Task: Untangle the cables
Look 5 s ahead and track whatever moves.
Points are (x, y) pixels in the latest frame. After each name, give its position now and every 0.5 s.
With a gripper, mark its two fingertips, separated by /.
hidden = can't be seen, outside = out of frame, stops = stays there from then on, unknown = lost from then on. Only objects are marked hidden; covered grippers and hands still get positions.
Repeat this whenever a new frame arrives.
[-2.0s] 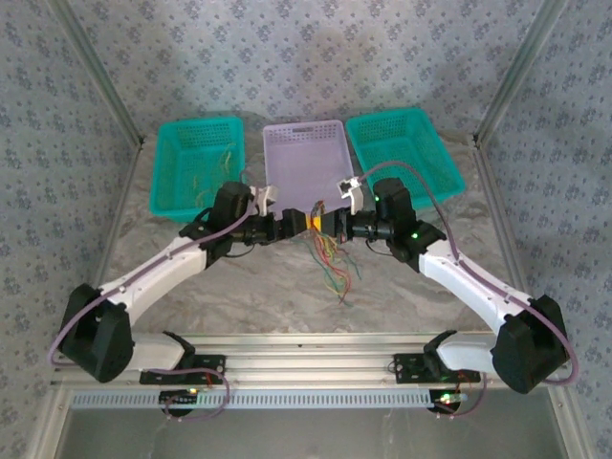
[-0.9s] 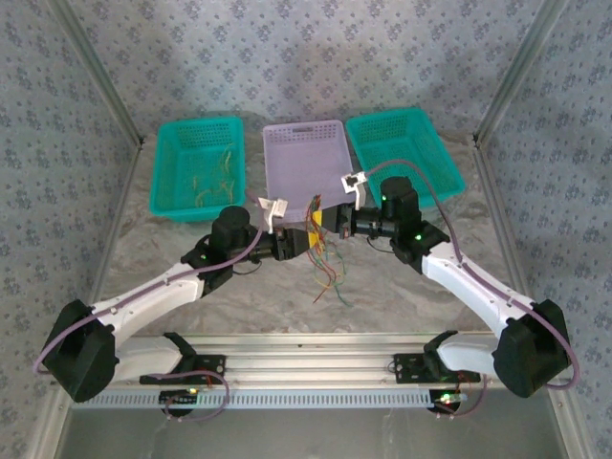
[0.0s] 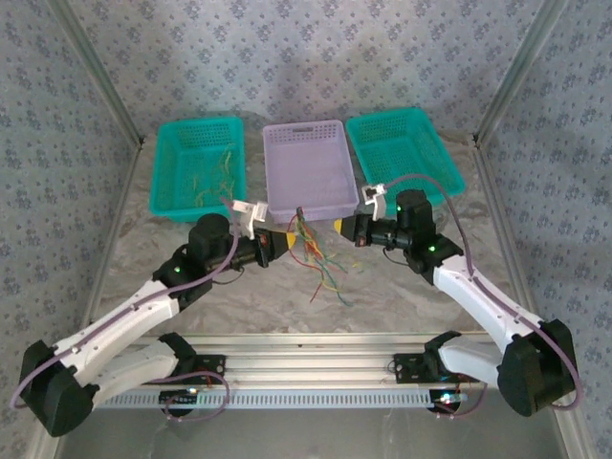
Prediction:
yellow cable: (322, 250) (307, 255) (307, 254) (321, 250) (335, 248) (360, 250) (357, 249) (334, 249) (325, 255) (320, 258) (306, 276)
yellow cable: (315, 253) (305, 261) (306, 261) (315, 256) (324, 253) (350, 250) (349, 251) (324, 255) (315, 259) (309, 258) (297, 262)
green cable: (321, 267) (320, 268) (320, 268) (314, 277) (310, 285) stops
green cable: (316, 245) (307, 249) (308, 250) (314, 247) (320, 248) (346, 246) (345, 241) (321, 243) (311, 250) (308, 249) (302, 251)
red cable: (304, 257) (295, 259) (297, 260) (301, 257) (303, 255) (339, 251) (346, 245) (319, 250) (310, 255) (306, 255) (296, 260)
red cable: (312, 242) (300, 242) (301, 244) (315, 243) (327, 242) (356, 244) (359, 246) (337, 252) (326, 256) (323, 254) (318, 258)
robot's left gripper: (293, 236)/(293, 236) (282, 235)/(282, 235) (285, 238)/(285, 238) (282, 240)/(282, 240) (272, 242)/(272, 242) (249, 231)/(249, 231) (249, 232)/(262, 235) (275, 244)/(294, 248) (296, 248)/(307, 252) (294, 251)/(294, 251) (282, 252)/(282, 253)
robot's right gripper: (336, 224)/(336, 224) (325, 239)/(332, 237) (294, 247)/(303, 242) (306, 234)/(307, 234) (345, 228)/(345, 228) (385, 227)/(385, 227) (370, 227)/(370, 227) (340, 234)/(340, 234) (328, 237)/(328, 237) (339, 228)/(339, 228) (352, 231)/(352, 231)

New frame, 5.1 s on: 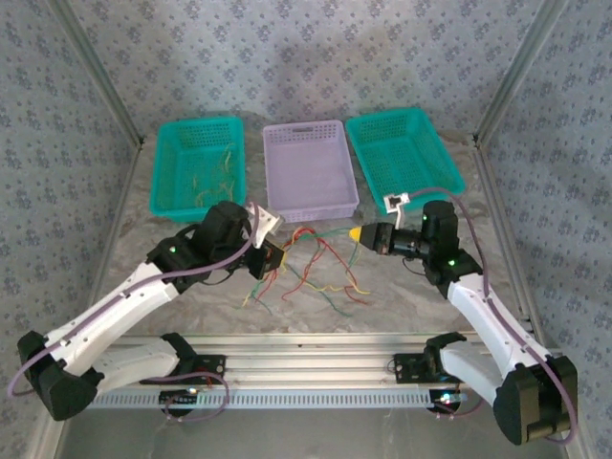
yellow cable: (303, 280) (259, 294) (291, 291) (302, 289) (315, 269) (323, 265) (328, 259) (316, 277) (314, 268) (316, 251) (319, 240)
yellow cable: (295, 263) (269, 273) (291, 266) (297, 266) (300, 267) (313, 264) (319, 262) (307, 270) (302, 263) (300, 253) (300, 249)
green cable: (300, 251) (264, 270) (289, 262) (295, 264) (297, 264) (309, 262) (311, 260) (303, 271) (302, 266) (303, 258) (303, 253)
red cable: (294, 261) (259, 273) (288, 271) (296, 268) (302, 262) (311, 258) (313, 255) (305, 272) (303, 265) (303, 251) (304, 245)
red cable: (318, 259) (281, 272) (307, 263) (312, 261) (316, 257) (326, 252) (332, 250) (322, 266) (319, 258) (319, 244) (320, 237)
robot's left gripper: (281, 253)/(281, 254) (248, 264)/(249, 264) (279, 259)/(279, 259) (287, 258)/(288, 258) (289, 265)/(289, 265) (305, 260)/(305, 261) (302, 262)/(302, 262) (288, 273)/(288, 274) (289, 264)/(290, 264) (288, 250)/(288, 250) (288, 246)/(288, 246)
robot's right gripper: (355, 232)/(355, 232) (398, 220)/(398, 220) (321, 244)/(334, 237) (309, 251)/(310, 251) (325, 248)/(327, 247) (343, 232)/(344, 231) (341, 234)/(362, 224) (364, 210)/(378, 209) (317, 246)/(323, 244) (298, 273)/(304, 268) (298, 267)/(305, 262)

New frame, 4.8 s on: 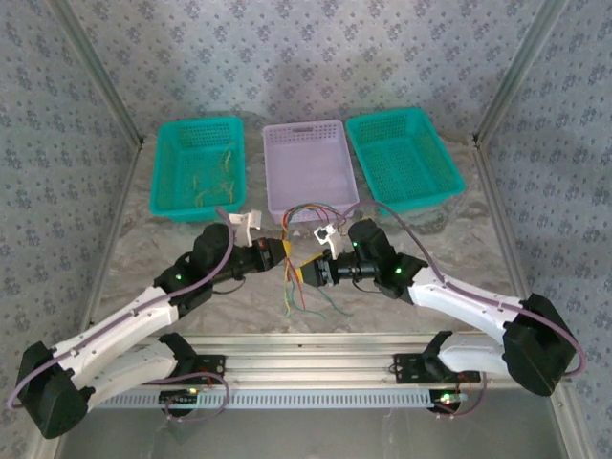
yellow cable: (317, 241) (324, 238) (331, 235) (330, 237) (326, 247) (327, 239) (328, 235) (328, 234) (341, 216) (387, 182) (395, 156)
yellow cable: (298, 247) (303, 253) (307, 259) (310, 264) (323, 280) (335, 283) (338, 283) (345, 279) (338, 268) (318, 260) (307, 254)
green cable: (304, 252) (302, 254) (300, 256) (299, 258) (302, 271) (313, 277) (316, 277) (318, 274) (322, 269) (301, 269) (291, 266)
red cable: (303, 242) (305, 249) (306, 255) (307, 261) (318, 278) (330, 279) (334, 278) (339, 278) (333, 268) (315, 256) (306, 251)
red cable: (318, 235) (322, 240) (326, 245) (330, 255) (345, 278) (353, 276) (356, 274) (356, 273) (353, 260) (335, 247) (326, 243)
robot's left gripper: (289, 246)/(289, 246) (288, 244)/(289, 244) (279, 248)/(293, 245) (281, 253)/(294, 250) (296, 266)/(307, 264) (307, 279)/(321, 279) (314, 284)/(329, 287) (319, 284)/(326, 286) (321, 286)/(321, 286) (298, 283)/(298, 283) (284, 278)/(284, 278)
robot's right gripper: (297, 271)/(304, 266) (296, 263)/(299, 260) (306, 252)/(306, 252) (311, 251)/(311, 251) (309, 254)/(309, 254) (315, 238)/(315, 237) (316, 236)/(316, 236) (316, 235)/(316, 234) (329, 223)/(329, 223) (380, 185)/(380, 185) (392, 162)/(392, 162)

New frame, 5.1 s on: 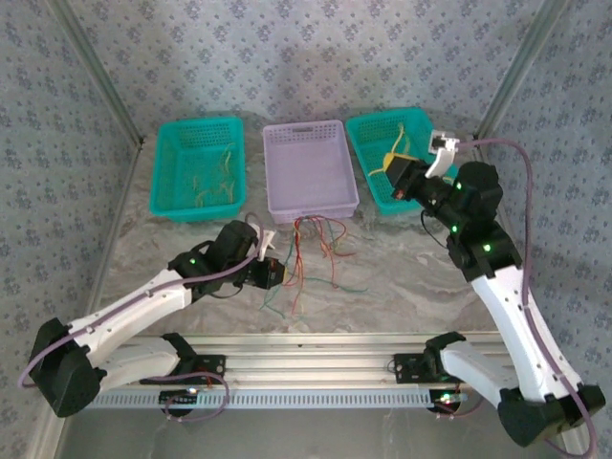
yellow cable: (394, 151) (342, 142) (264, 150) (217, 163) (212, 184) (209, 193) (209, 187) (209, 180) stops
yellow cable: (305, 253) (289, 245) (288, 247) (287, 248) (285, 251) (285, 253) (286, 253) (288, 254) (289, 252) (291, 247) (293, 244)
green cable: (290, 265) (278, 253) (276, 255) (274, 257) (273, 259) (273, 260) (274, 259) (275, 258) (279, 258) (283, 259) (286, 256)
red cable: (305, 251) (294, 235) (293, 241) (291, 244) (290, 246) (290, 248) (291, 247) (292, 247) (293, 242) (295, 235) (297, 232)
red cable: (325, 242) (303, 224) (301, 229) (300, 232) (298, 233) (298, 234) (298, 234) (299, 234) (300, 230) (301, 223) (302, 220)
robot's left gripper: (285, 273)/(285, 273) (278, 267)/(278, 267) (274, 275)/(274, 275) (272, 282)/(272, 282) (271, 284)/(271, 284) (271, 285)/(271, 285) (271, 286)/(271, 286) (272, 286)/(272, 286) (280, 275)/(280, 275) (286, 268)/(286, 268) (290, 265)/(290, 265)
robot's right gripper: (388, 157)/(388, 157) (341, 145)/(341, 145) (254, 137)/(254, 137) (214, 163)/(214, 163) (211, 191)/(211, 191) (207, 198)/(210, 200) (205, 185)/(215, 191) (240, 151)/(252, 147) (299, 239)/(310, 230) (295, 254)/(304, 246) (284, 251)/(292, 245)

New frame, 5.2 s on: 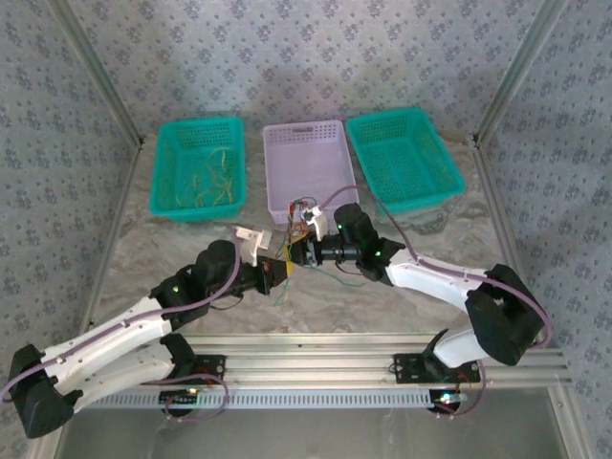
lilac plastic basket: (310, 170) (309, 170) (307, 169) (313, 175) (311, 182) (307, 190) (308, 179) (309, 167) stops
yellow cable: (294, 243) (307, 239) (342, 244) (342, 241) (337, 244) (331, 248) (331, 246) (332, 245) (330, 250) (326, 258) (328, 255)
green cable: (287, 254) (299, 250) (333, 254) (332, 254) (328, 258) (323, 263) stops
red cable: (297, 231) (304, 243) (337, 245) (337, 245) (331, 247) (325, 251) (326, 249) (327, 248) (326, 254) (322, 264) (323, 260)
red cable: (303, 219) (308, 226) (330, 226) (334, 230) (329, 233) (322, 235) (324, 233) (325, 230) (323, 233) stops
robot's left gripper: (291, 265)/(291, 265) (273, 252)/(273, 252) (251, 230)/(251, 230) (273, 231)/(280, 234) (295, 243)/(311, 250) (294, 254)/(309, 260) (293, 254)/(308, 259) (288, 257)/(304, 262) (289, 257)/(304, 263) (290, 259)/(306, 264) (301, 271)/(314, 275)
robot's right gripper: (284, 249)/(288, 246) (305, 246)/(306, 246) (348, 249)/(348, 249) (347, 245)/(348, 245) (335, 250)/(335, 250) (334, 251)/(334, 251) (336, 216)/(336, 216) (338, 237)/(338, 237) (334, 265)/(334, 265) (330, 262)/(331, 262) (332, 254)/(332, 254)

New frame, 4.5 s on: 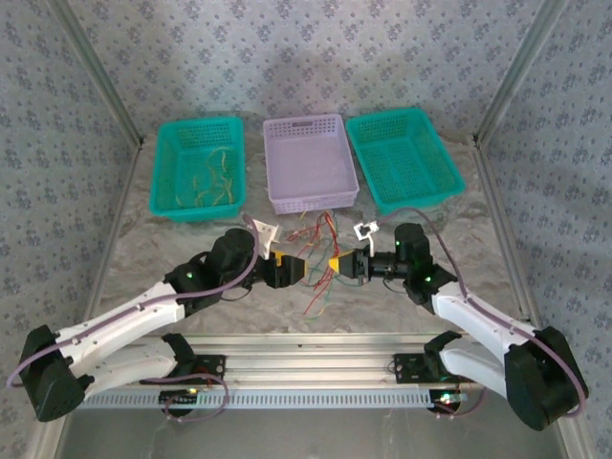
yellow cable: (326, 258) (328, 255) (330, 251) (331, 249) (338, 246) (352, 241) (358, 240) (363, 238) stops
green cable: (321, 264) (321, 260) (321, 257) (320, 255) (319, 269) (319, 286) (318, 286) (318, 287) (318, 287) (317, 285) (317, 279)
red cable: (322, 264) (323, 260) (324, 255) (326, 253) (333, 249) (346, 245) (352, 244) (357, 244) stops
red cable: (318, 239) (320, 236) (323, 232) (325, 231) (332, 231) (345, 231) (351, 233) (356, 234) stops
robot's left gripper: (290, 259)/(306, 264) (301, 271)/(314, 275) (312, 275)/(314, 275) (307, 269)/(308, 269) (302, 265)/(305, 266) (298, 266)/(300, 267) (280, 269)/(295, 269) (270, 257)/(288, 254) (265, 251)/(284, 251) (274, 253)/(277, 254) (273, 250)/(273, 250)
robot's right gripper: (330, 262)/(330, 262) (332, 254)/(332, 254) (331, 252)/(332, 252) (337, 254)/(337, 254) (341, 251)/(341, 251) (358, 250)/(359, 250) (366, 250)/(366, 250) stops

